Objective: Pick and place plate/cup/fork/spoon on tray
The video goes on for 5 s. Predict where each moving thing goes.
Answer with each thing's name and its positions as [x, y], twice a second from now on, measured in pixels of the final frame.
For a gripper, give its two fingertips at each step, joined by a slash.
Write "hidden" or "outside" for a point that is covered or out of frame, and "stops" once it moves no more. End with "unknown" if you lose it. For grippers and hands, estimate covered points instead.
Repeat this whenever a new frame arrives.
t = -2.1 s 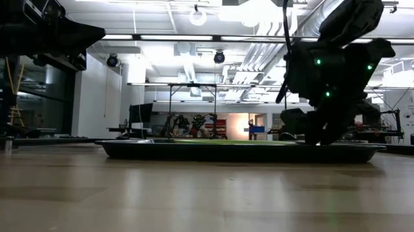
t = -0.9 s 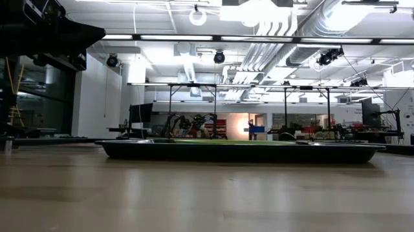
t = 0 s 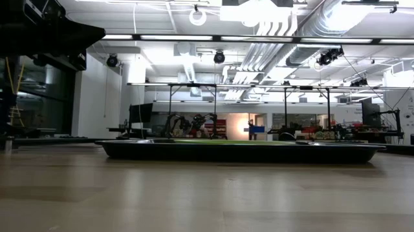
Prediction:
silver metal fork: hidden hidden hidden hidden hidden hidden [313, 80] [307, 105] [303, 123] [304, 139] [305, 142]
robot's right gripper: outside outside outside outside outside outside [314, 78]/[314, 78] [302, 102]/[302, 102] [305, 119]/[305, 119] [311, 144]/[311, 144] [307, 145]/[307, 145]

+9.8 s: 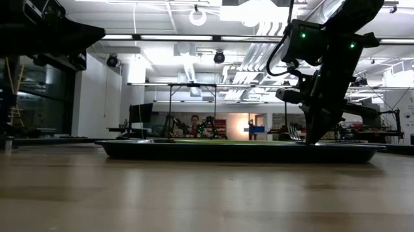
robot's left gripper: [105, 33]/[105, 32] [105, 33]/[105, 32] [105, 32]/[105, 32] [105, 32]/[105, 32] [105, 33]/[105, 32] [104, 28]/[104, 28] [99, 5]/[99, 4] outside outside outside outside
robot's right gripper: [310, 144]/[310, 144] [301, 141]/[309, 143] [298, 140]/[310, 143] [286, 110]/[295, 112] [310, 77]/[315, 82] [281, 35]/[281, 43] [268, 19]/[267, 28] [268, 27]/[267, 35] [268, 31]/[267, 39] [268, 31]/[267, 40] [269, 38]/[268, 46]

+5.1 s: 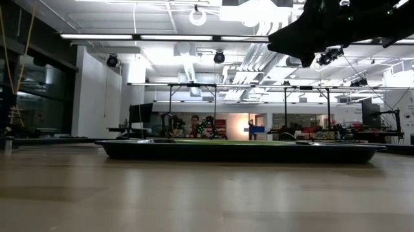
green faceted cup: hidden hidden hidden hidden hidden [162, 111] [166, 112] [170, 114] stops
robot's left gripper: outside outside outside outside [148, 18]/[148, 18] [159, 94]/[159, 94] [164, 97]/[165, 96] [165, 96]/[166, 96] [164, 96]/[167, 96] [166, 83]/[171, 82] [178, 40]/[182, 36]

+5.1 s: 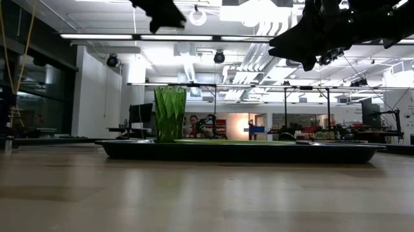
robot's left gripper: [181, 26]/[184, 21] [153, 7]/[153, 6] [127, 28]/[127, 28] [109, 39]/[109, 39] [106, 45]/[106, 45] [105, 57]/[105, 57] [105, 60]/[105, 60] [96, 41]/[96, 41] stops
robot's right gripper: [270, 43]/[269, 52] [269, 41]/[269, 50] [269, 42]/[269, 50] [285, 42]/[284, 46] [307, 43]/[307, 44] [323, 56]/[323, 56] [328, 57]/[328, 57] stops

